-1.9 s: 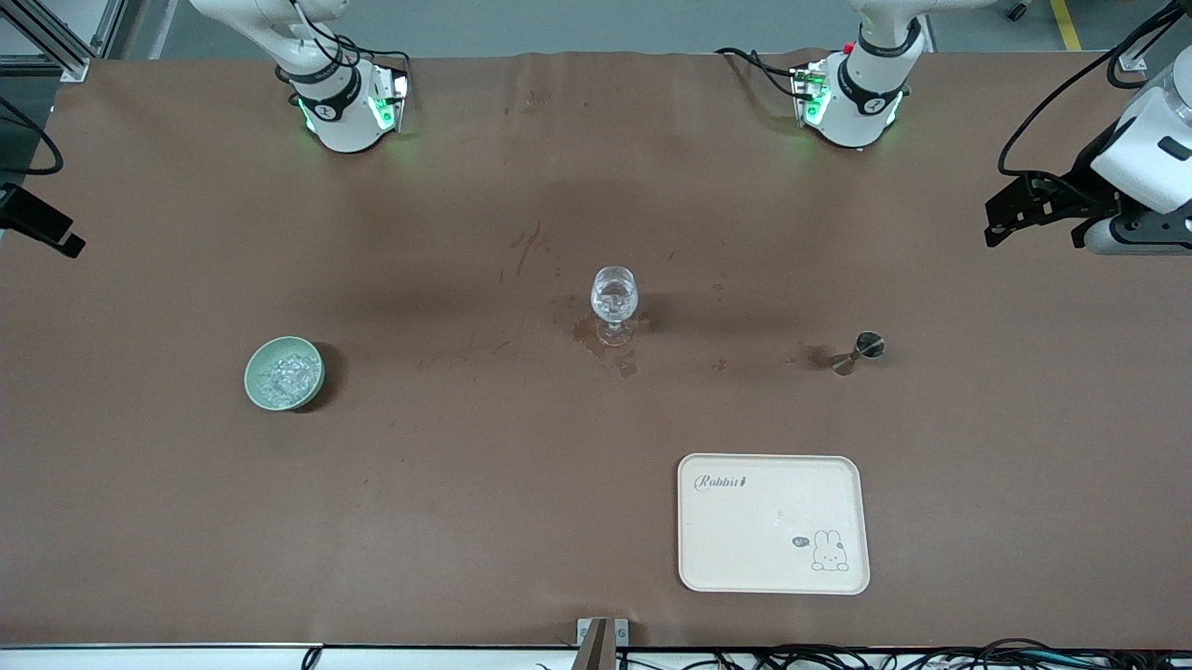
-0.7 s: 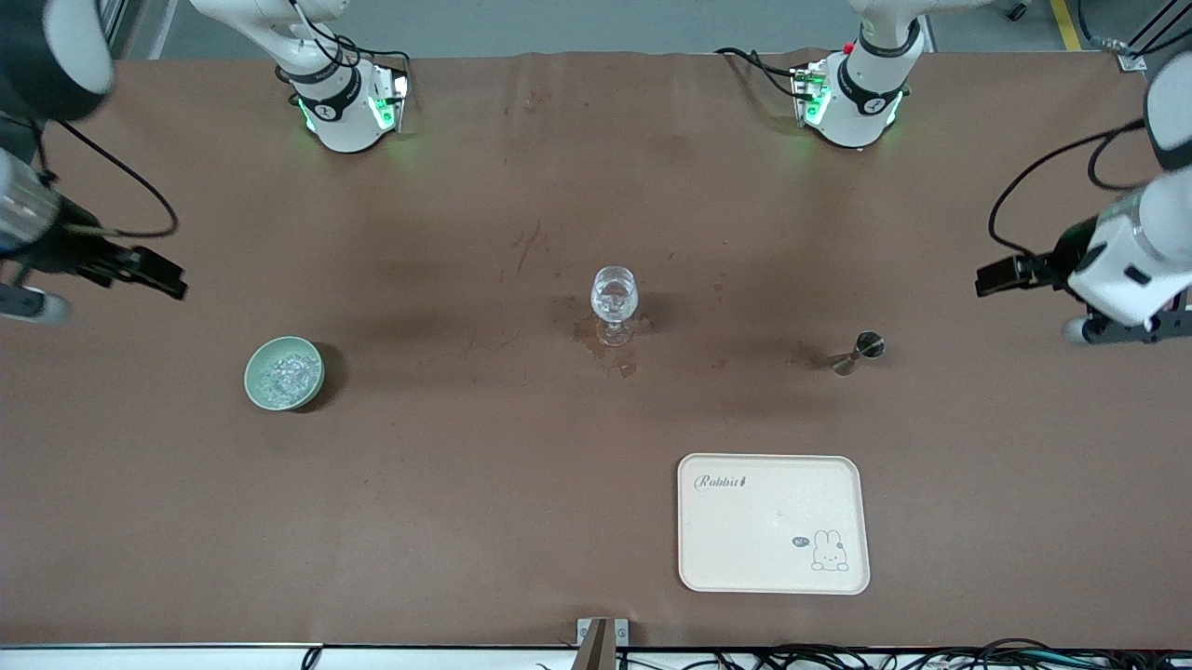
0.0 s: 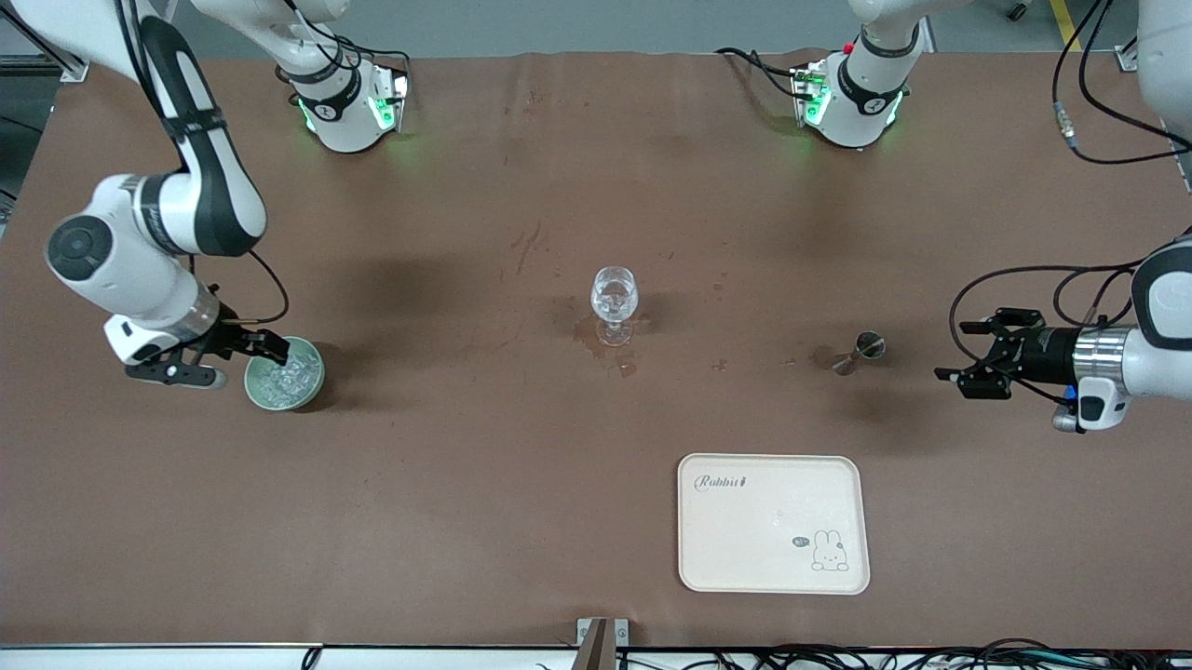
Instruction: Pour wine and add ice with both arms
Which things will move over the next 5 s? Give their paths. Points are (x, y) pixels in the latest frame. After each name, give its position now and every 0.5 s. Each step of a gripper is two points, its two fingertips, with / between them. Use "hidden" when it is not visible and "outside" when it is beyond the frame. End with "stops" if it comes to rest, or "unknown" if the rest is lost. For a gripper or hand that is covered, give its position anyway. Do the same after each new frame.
small metal jigger: (859, 354) (859, 354) (859, 354) (859, 354) (859, 354) (859, 354) (850, 354) (823, 347) (771, 328) (714, 306) (657, 284)
robot's left gripper: (939, 370)/(962, 328) (909, 387)/(917, 342) (872, 383)/(880, 342) (858, 374)/(865, 341) (853, 372)/(858, 343) (848, 368)/(852, 344) (845, 363)/(847, 352) (817, 361)/(820, 350) (756, 327)/(761, 316) (698, 306)/(704, 294) (657, 291)/(662, 279)
robot's right gripper: (227, 354)/(279, 360) (255, 367)/(289, 371) (266, 372)/(293, 374) (272, 373)/(295, 375) (273, 371)/(296, 373) (278, 372)/(291, 373) (262, 371)/(275, 372) (183, 345)/(198, 348) (18, 226)/(38, 231) (24, 228)/(45, 232) (27, 230)/(48, 234)

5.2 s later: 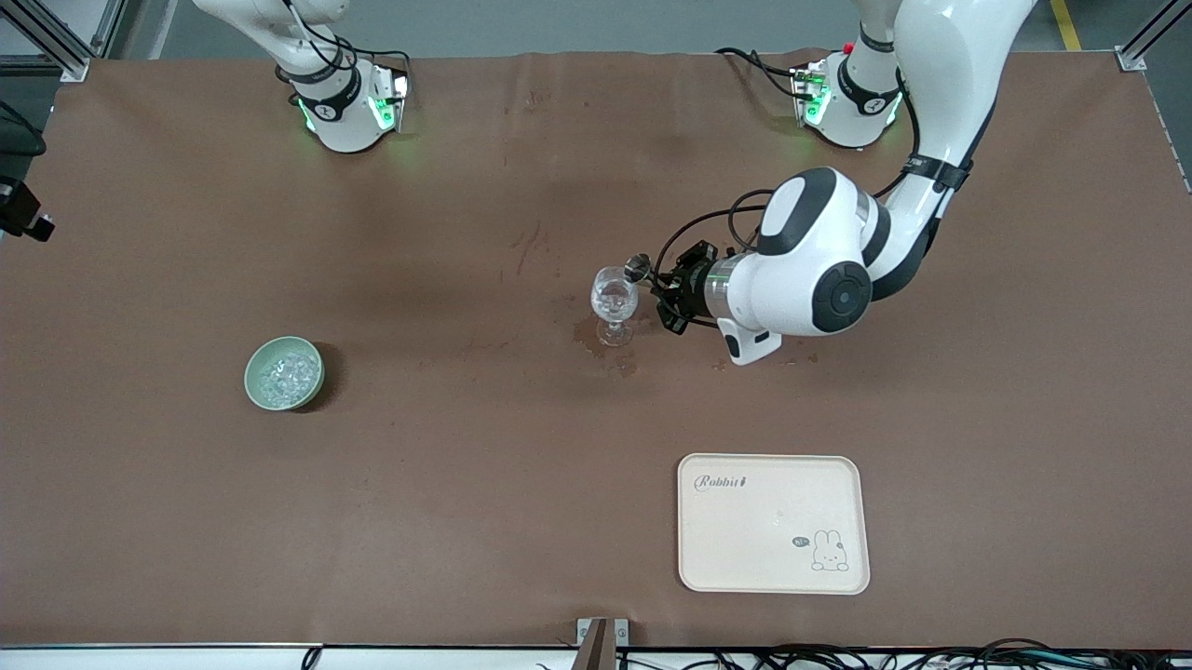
small metal jigger: (639, 277) (634, 278) (629, 279) (626, 280) (624, 285) (642, 306) (711, 389) (783, 472) (813, 490) stops
robot's left gripper: (655, 290)/(660, 279) (654, 289)/(658, 277) (657, 291)/(661, 279) (658, 291)/(661, 279) (655, 294)/(657, 282) (654, 309)/(658, 297) (732, 405)/(733, 391) (783, 491)/(779, 477) (808, 501)/(804, 489) (814, 506)/(806, 486) (859, 510)/(845, 455)
robot's right gripper: (27, 230)/(48, 234) (29, 230)/(49, 234) (35, 235)/(55, 238) (34, 238)/(53, 241) (35, 238)/(54, 241) (38, 238)/(58, 240) (178, 233)/(196, 236) (427, 241)/(443, 247) (539, 258)/(553, 266) (587, 273)/(600, 281) (601, 273)/(614, 281)

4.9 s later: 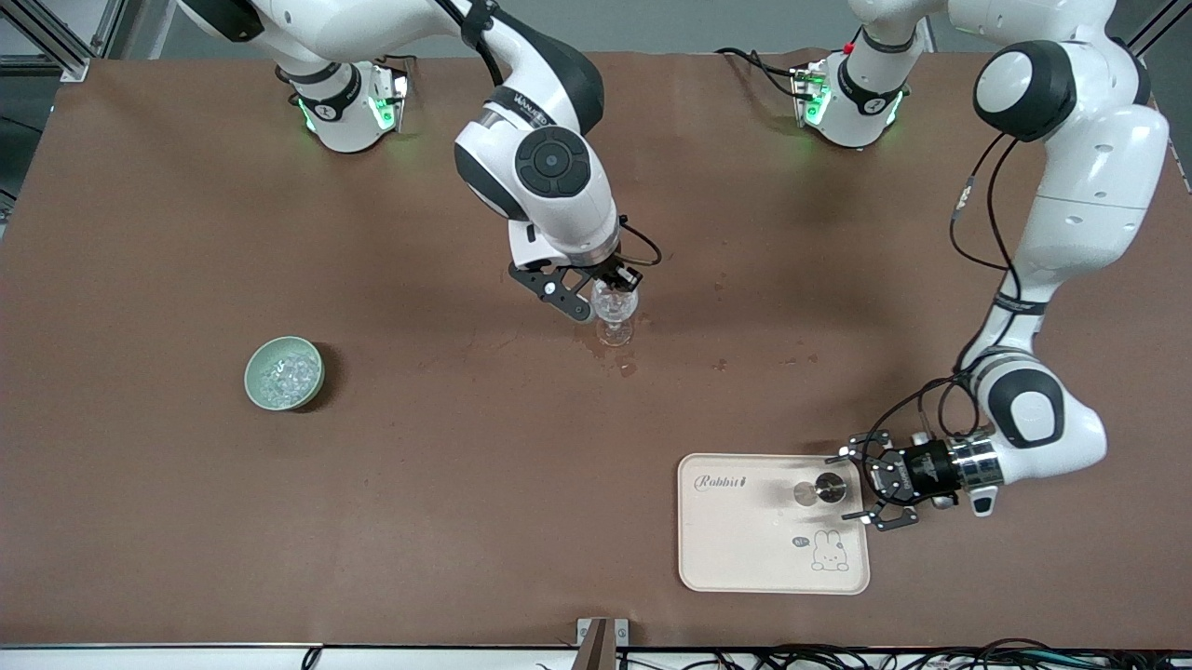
robot's left gripper: (844, 516)/(828, 466) (916, 469)/(925, 419) (957, 391)/(1016, 372) (992, 303)/(1073, 304) (978, 228)/(1060, 230) (977, 212)/(1058, 213) (977, 215)/(1056, 216) (984, 220)/(1063, 220) (987, 221)/(1067, 220) (987, 221)/(1068, 220) (997, 221)/(1079, 218)
robot's right gripper: (600, 274)/(613, 282) (606, 276)/(618, 284) (606, 280)/(619, 288) (602, 280)/(614, 288) (601, 279)/(613, 287) (594, 275)/(620, 291) (569, 283)/(618, 311) (385, 323)/(442, 359) (173, 295)/(243, 330) outside/(66, 278) outside/(55, 260)

